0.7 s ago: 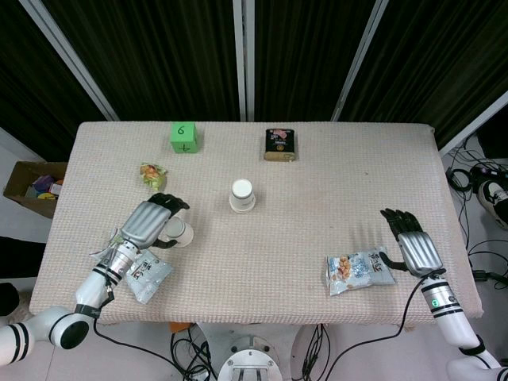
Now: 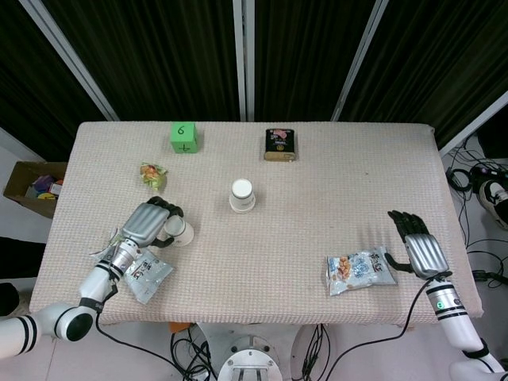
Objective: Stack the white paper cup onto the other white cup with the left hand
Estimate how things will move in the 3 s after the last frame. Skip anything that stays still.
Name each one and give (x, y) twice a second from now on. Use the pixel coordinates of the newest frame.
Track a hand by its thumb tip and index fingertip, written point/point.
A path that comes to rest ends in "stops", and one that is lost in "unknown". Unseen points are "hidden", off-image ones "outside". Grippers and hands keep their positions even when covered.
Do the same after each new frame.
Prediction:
white paper cup: (179, 231) (200, 209) (235, 186) (240, 183) (241, 190) (241, 195) (241, 195)
left robot hand: (173, 239)/(183, 215) (194, 219)/(201, 194) (228, 196)/(237, 171) (236, 192)/(244, 167) (238, 197)/(247, 173) (218, 200)/(226, 169) (187, 196)/(193, 155)
right robot hand: (386, 254)/(388, 212) (387, 257)/(389, 216) (388, 256)/(391, 215) (391, 257)/(394, 215) (394, 257)/(399, 216) (399, 254)/(404, 212) (403, 249)/(409, 206)

